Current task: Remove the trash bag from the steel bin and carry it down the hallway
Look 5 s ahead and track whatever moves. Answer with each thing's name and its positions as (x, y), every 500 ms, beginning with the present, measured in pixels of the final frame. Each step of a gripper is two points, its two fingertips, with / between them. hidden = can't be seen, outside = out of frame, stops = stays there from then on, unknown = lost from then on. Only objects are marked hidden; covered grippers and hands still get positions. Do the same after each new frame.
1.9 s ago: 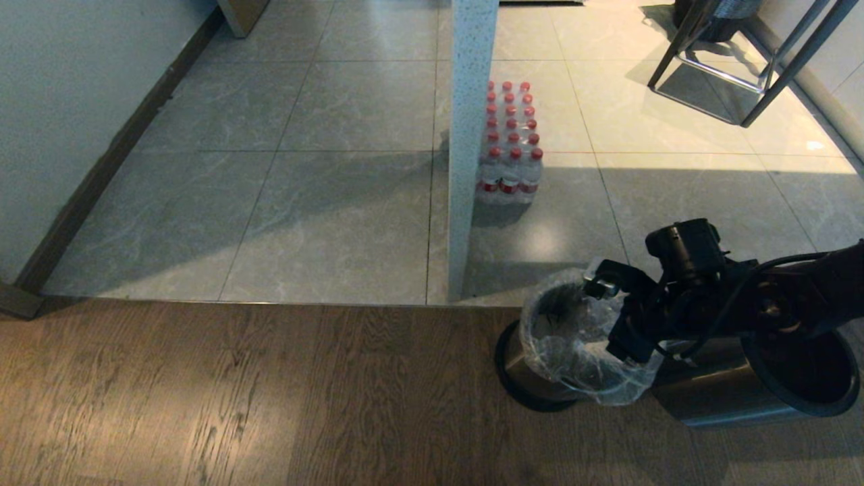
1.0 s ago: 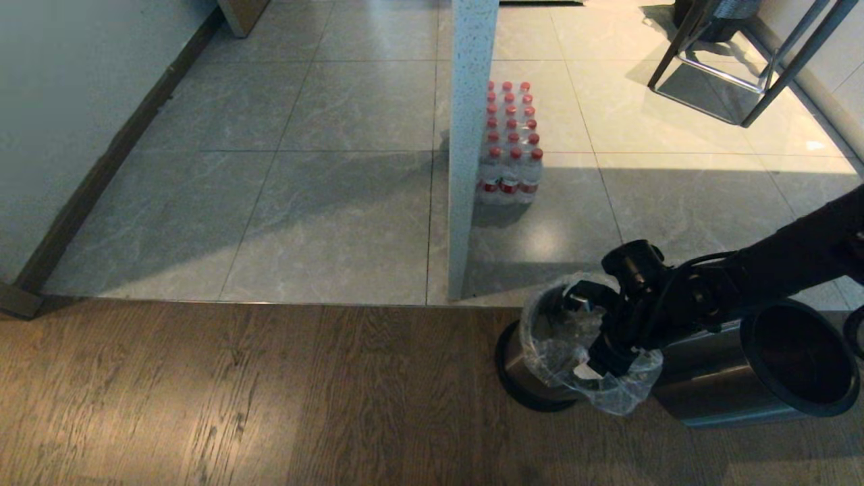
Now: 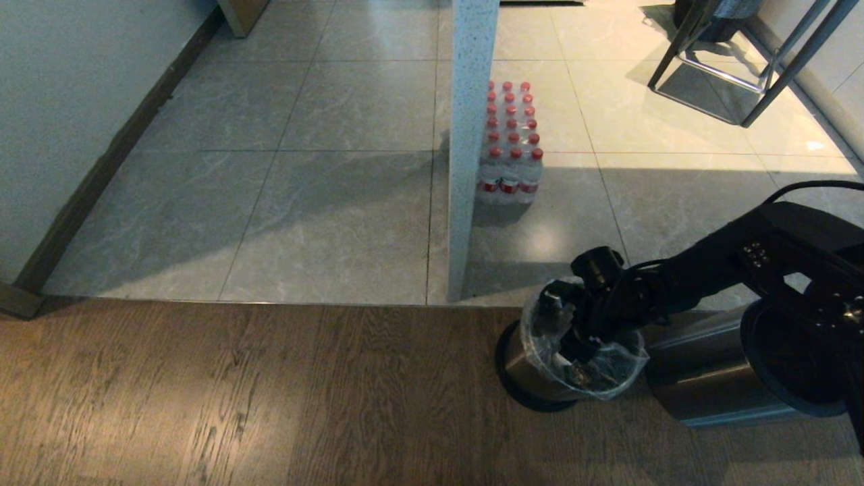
clear plastic trash bag: (579, 343) (578, 342) (578, 342) (596, 333) (614, 324) (674, 282) (769, 223) (774, 361) (782, 437) (779, 441) (770, 451)
robot's right gripper: (552, 353)/(580, 316) (550, 344)/(572, 321) (565, 331)/(565, 331) (582, 318)/(583, 317) (616, 287)/(618, 286) (695, 220)/(697, 219) (863, 210)/outside outside outside outside outside

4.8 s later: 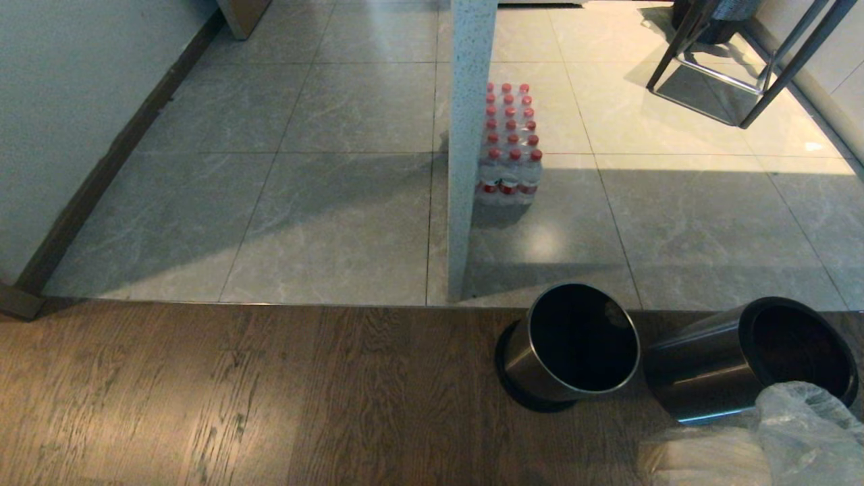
clear plastic trash bag: (769, 451) (771, 452) (772, 452) (793, 449) (787, 462) stops

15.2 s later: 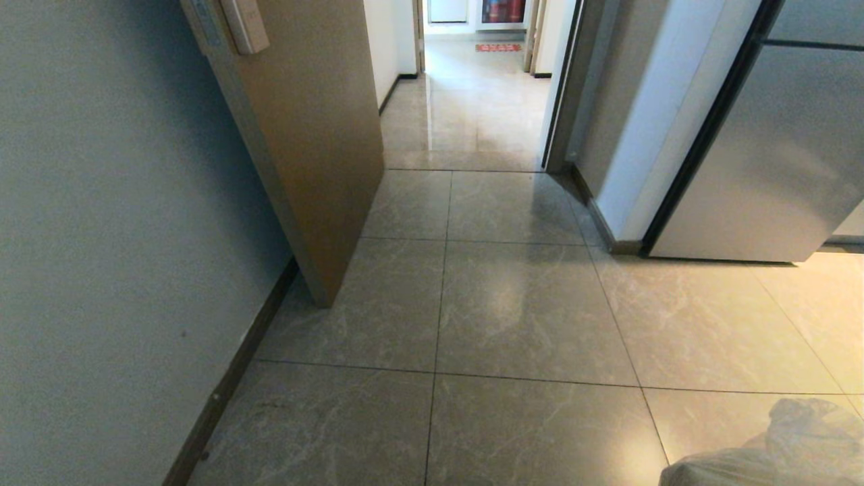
clear plastic trash bag: (780, 460) (788, 462) (797, 469) (787, 469) (782, 471) (803, 471) (789, 472) (794, 466) stops

